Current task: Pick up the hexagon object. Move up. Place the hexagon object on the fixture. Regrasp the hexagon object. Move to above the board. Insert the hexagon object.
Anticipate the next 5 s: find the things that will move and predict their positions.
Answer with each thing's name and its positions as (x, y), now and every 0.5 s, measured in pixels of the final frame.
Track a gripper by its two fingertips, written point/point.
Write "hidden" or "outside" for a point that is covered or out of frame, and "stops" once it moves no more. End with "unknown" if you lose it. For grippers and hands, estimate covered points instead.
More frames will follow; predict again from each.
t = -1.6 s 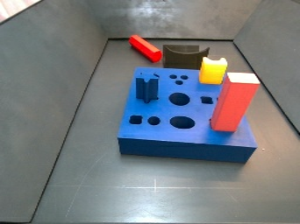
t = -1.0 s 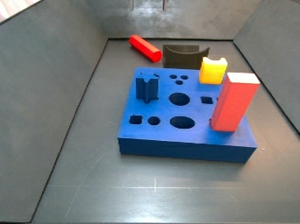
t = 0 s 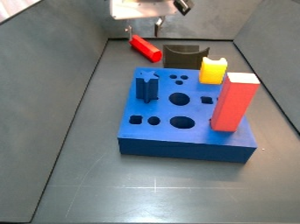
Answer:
red hexagonal peg: (145, 48) (145, 48) (145, 48) (145, 47) (145, 42) (145, 36) (145, 29) (146, 19) hidden hidden (157, 4)
gripper: (156, 37)/(133, 40) (153, 45)/(132, 48) (152, 48)/(132, 52) (146, 49)/(137, 51) (147, 51)/(137, 53) (147, 44)/(138, 46) (147, 33)/(137, 34) (148, 19)/(137, 20) (147, 2)/(136, 3) (154, 2)/(142, 3) (165, 10)/(150, 10)

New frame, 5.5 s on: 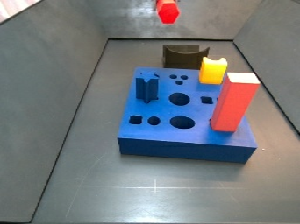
red hexagonal peg: (167, 7) (177, 1) hidden hidden hidden (187, 26) (188, 34) (189, 42) (189, 45) stops
gripper: (174, 12)/(159, 12) (182, 8)/(167, 8) (185, 3)/(171, 3) (192, 3)/(178, 3) (192, 21)/(179, 21) (191, 42)/(179, 42) (192, 50)/(180, 49) (202, 41)/(174, 41) (206, 21)/(176, 21) (213, 5)/(181, 3) outside

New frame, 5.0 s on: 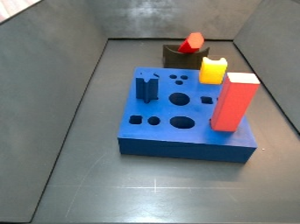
red hexagonal peg: (189, 45) (189, 45) (189, 45) (189, 45) (189, 45) (189, 45) (189, 45) (189, 45) (189, 45) (189, 40) (192, 27)
gripper: outside outside outside outside outside outside outside (210, 19)/(178, 19) (207, 38)/(176, 38) (197, 44)/(184, 44) (202, 26)/(188, 27)

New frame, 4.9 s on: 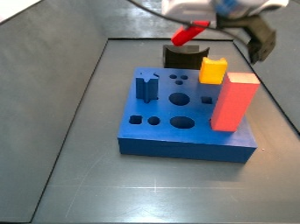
red hexagonal peg: (191, 31) (197, 12) hidden hidden hidden hidden hidden hidden (144, 10) (145, 25) (147, 32)
gripper: (201, 29)/(187, 29) (208, 9)/(193, 9) outside outside outside outside outside outside outside (157, 3)/(138, 3) (156, 18)/(137, 18)

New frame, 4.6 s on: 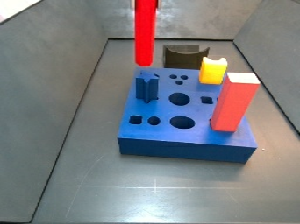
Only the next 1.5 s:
red hexagonal peg: (145, 28) (147, 33) (149, 38) (151, 42)
gripper: (156, 9)/(138, 9) (156, 19)/(137, 19) (157, 29)/(139, 27) (163, 32)/(147, 29)

